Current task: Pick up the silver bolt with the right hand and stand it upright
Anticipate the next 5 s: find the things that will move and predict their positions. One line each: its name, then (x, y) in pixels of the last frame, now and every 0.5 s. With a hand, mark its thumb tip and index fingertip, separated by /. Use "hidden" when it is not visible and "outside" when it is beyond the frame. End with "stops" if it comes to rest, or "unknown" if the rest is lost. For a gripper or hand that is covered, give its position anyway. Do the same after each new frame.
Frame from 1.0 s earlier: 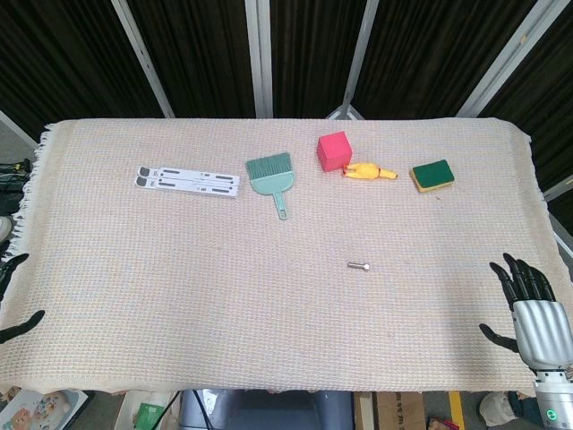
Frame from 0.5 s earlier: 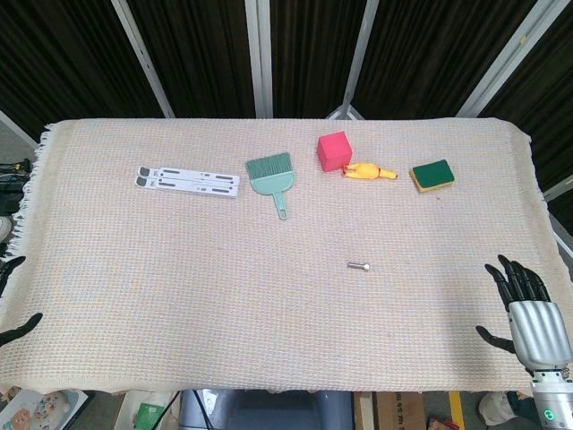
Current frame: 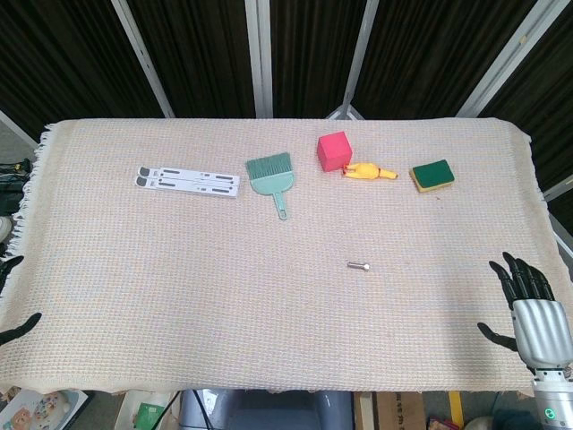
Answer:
right hand: (478, 324)/(490, 262) (475, 321)/(485, 261) (431, 295)/(426, 241) (383, 284)/(373, 239) (351, 279)/(346, 245) (350, 270)/(349, 245) (350, 269)/(350, 249) (352, 268)/(352, 251) (353, 272)/(353, 256) (351, 272)/(352, 258) (351, 270)/(351, 261)

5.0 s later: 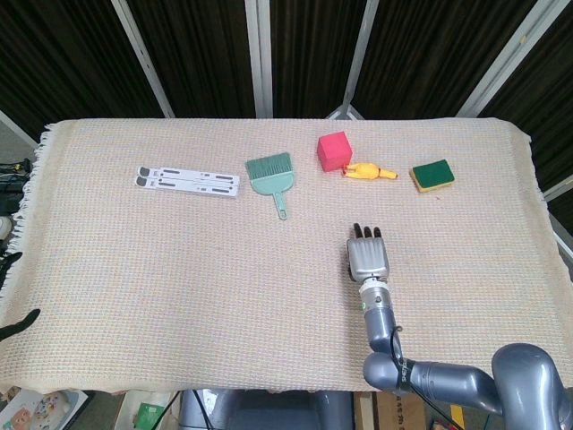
silver bolt: hidden hidden hidden hidden (360, 262) (362, 261) (365, 259) (368, 258) (370, 259) (372, 262) (373, 265)
right hand: (351, 270)/(351, 261) (351, 269)/(351, 262) (354, 270)/(353, 262) (355, 270)/(354, 262) (353, 267)/(354, 260) (356, 264)/(357, 257) (359, 263)/(360, 255) (362, 261)/(363, 254) (365, 262)/(367, 254) (369, 264)/(370, 255) (373, 267)/(372, 253)

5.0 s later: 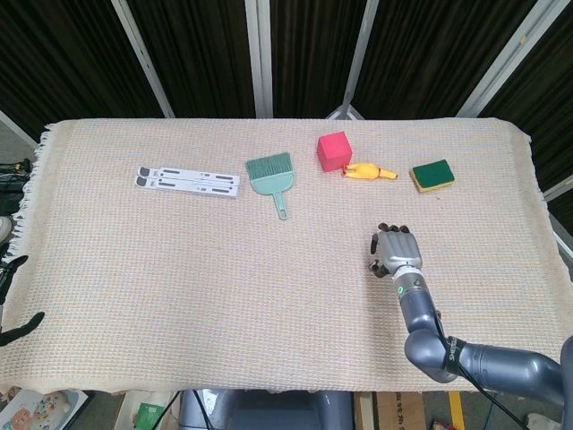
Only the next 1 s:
right hand: (373, 267)/(372, 253) (393, 277)/(390, 234) (452, 249)/(463, 195)

